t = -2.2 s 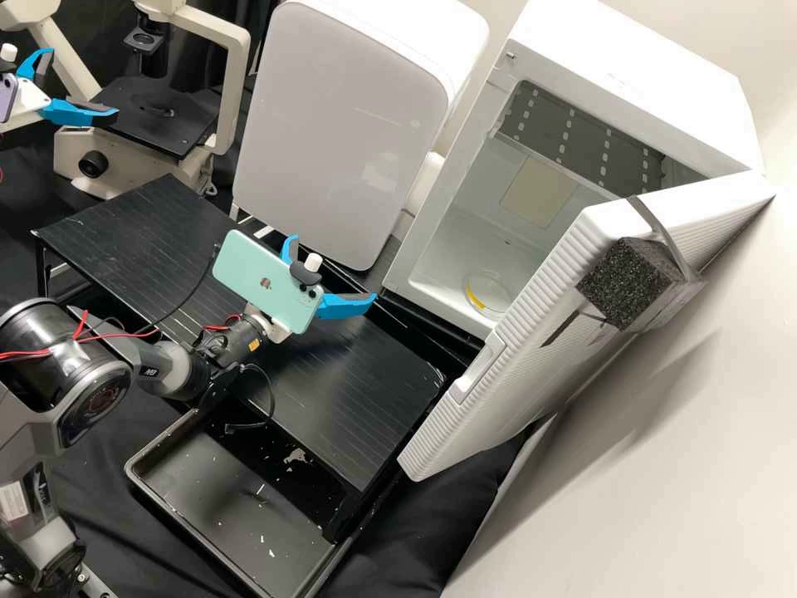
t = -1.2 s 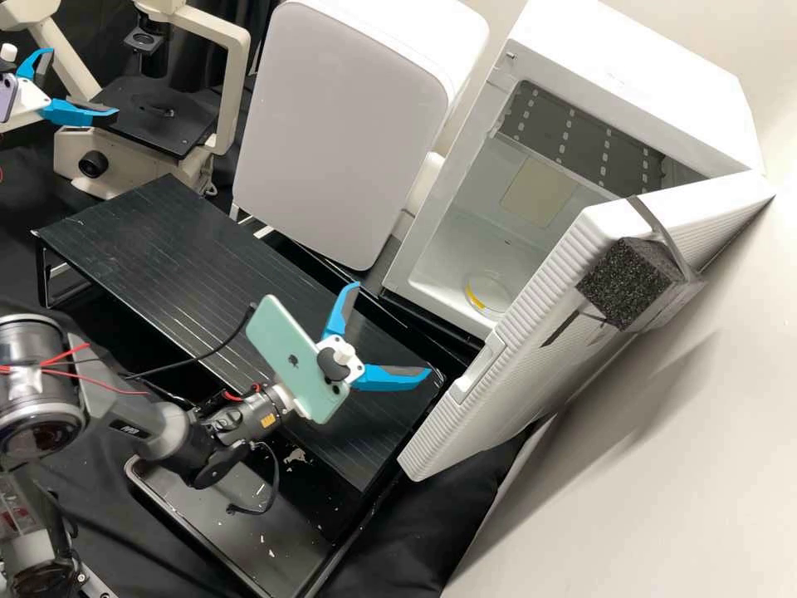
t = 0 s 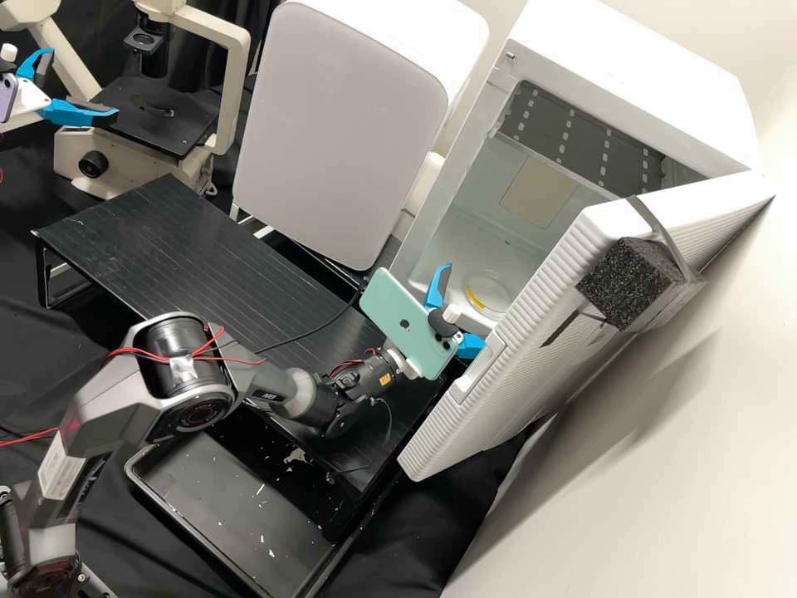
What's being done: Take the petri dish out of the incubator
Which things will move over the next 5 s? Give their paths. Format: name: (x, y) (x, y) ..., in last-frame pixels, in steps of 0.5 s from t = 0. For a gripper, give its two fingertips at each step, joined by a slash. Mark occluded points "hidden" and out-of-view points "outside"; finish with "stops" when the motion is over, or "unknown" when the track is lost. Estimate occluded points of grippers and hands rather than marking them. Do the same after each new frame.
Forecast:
right gripper: (451, 263)/(511, 343) (454, 259)/(516, 331) (462, 259)/(522, 329) (460, 255)/(521, 324) (455, 250)/(518, 316) (457, 254)/(522, 319) (466, 265)/(530, 318) (459, 259)/(529, 306) (463, 257)/(530, 306) (470, 258)/(528, 302) (472, 259)/(527, 299)

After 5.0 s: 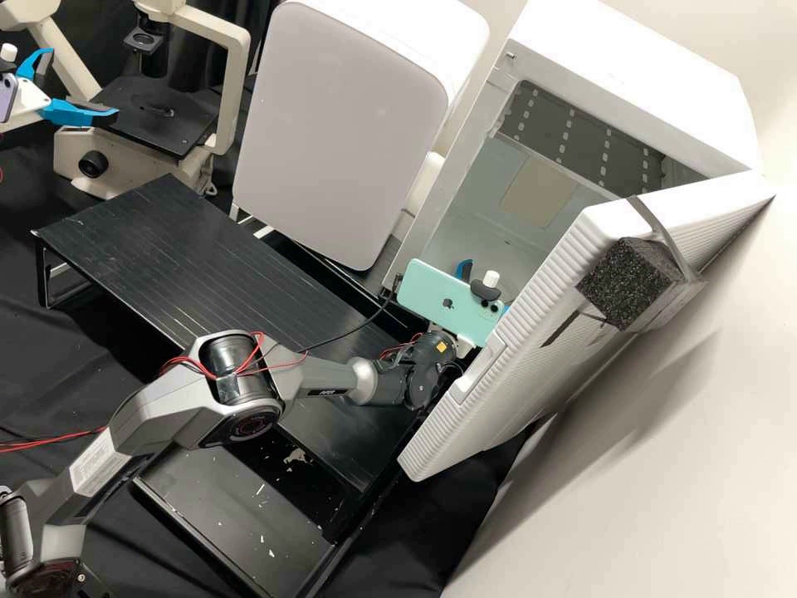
right gripper: (472, 259)/(527, 299) (471, 258)/(526, 295) (471, 255)/(520, 284) (473, 258)/(512, 279) (480, 270)/(508, 284) (486, 268)/(504, 277) (492, 265)/(505, 273) (487, 262)/(497, 268) (474, 258)/(482, 262) (462, 254)/(467, 257) (470, 251)/(488, 267)

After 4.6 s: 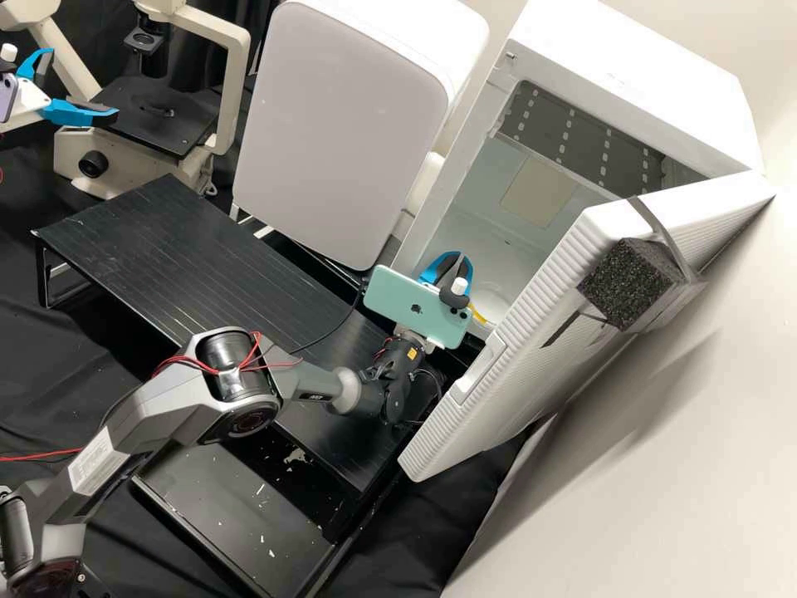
right gripper: (460, 253)/(464, 255) (472, 251)/(494, 269) (484, 248)/(523, 283) (479, 252)/(531, 303) (446, 267)/(508, 333) (450, 267)/(512, 334) (454, 268)/(516, 335) (458, 269)/(519, 336) (456, 265)/(519, 332) stops

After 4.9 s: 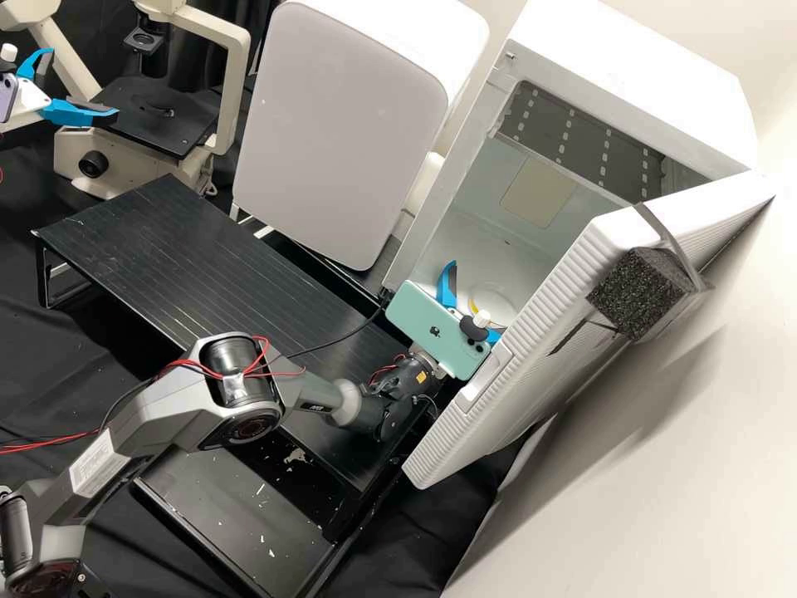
clear petri dish with yellow tape: (492, 309) (492, 309) (492, 309) (492, 308) (492, 306) (492, 305) (492, 304) (486, 306) (482, 308) (437, 305) (334, 304)
right gripper: (456, 260)/(519, 326) (456, 265)/(522, 326) (458, 269)/(525, 325) (462, 268)/(525, 321) (470, 271)/(524, 316) (472, 272)/(524, 315) (472, 270)/(523, 313) (464, 274)/(522, 314) (462, 278)/(521, 319) (415, 269)/(477, 313) (306, 273)/(374, 303)

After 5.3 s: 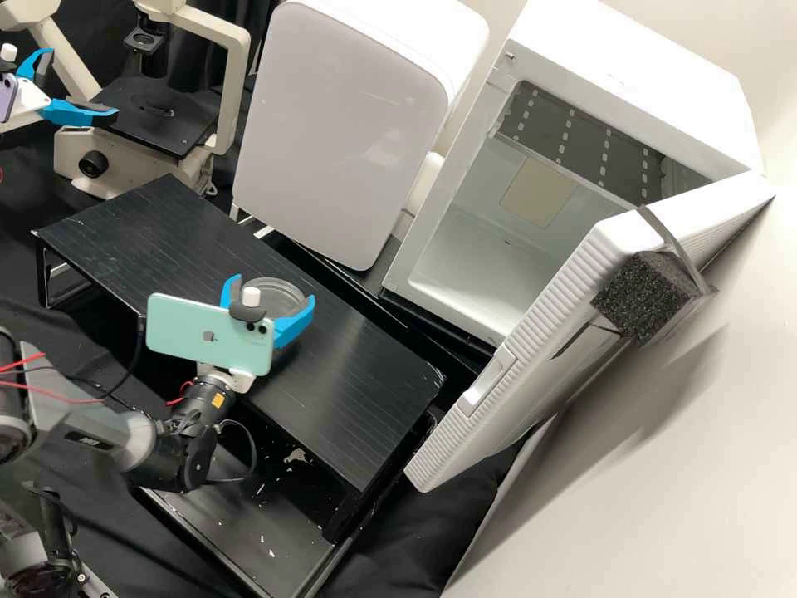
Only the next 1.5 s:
clear petri dish with yellow tape: (271, 304) (257, 301) (248, 299) (248, 299)
right gripper: (240, 275)/(313, 296) (222, 275)/(297, 293) (208, 273)/(291, 291) (202, 272)/(296, 293)

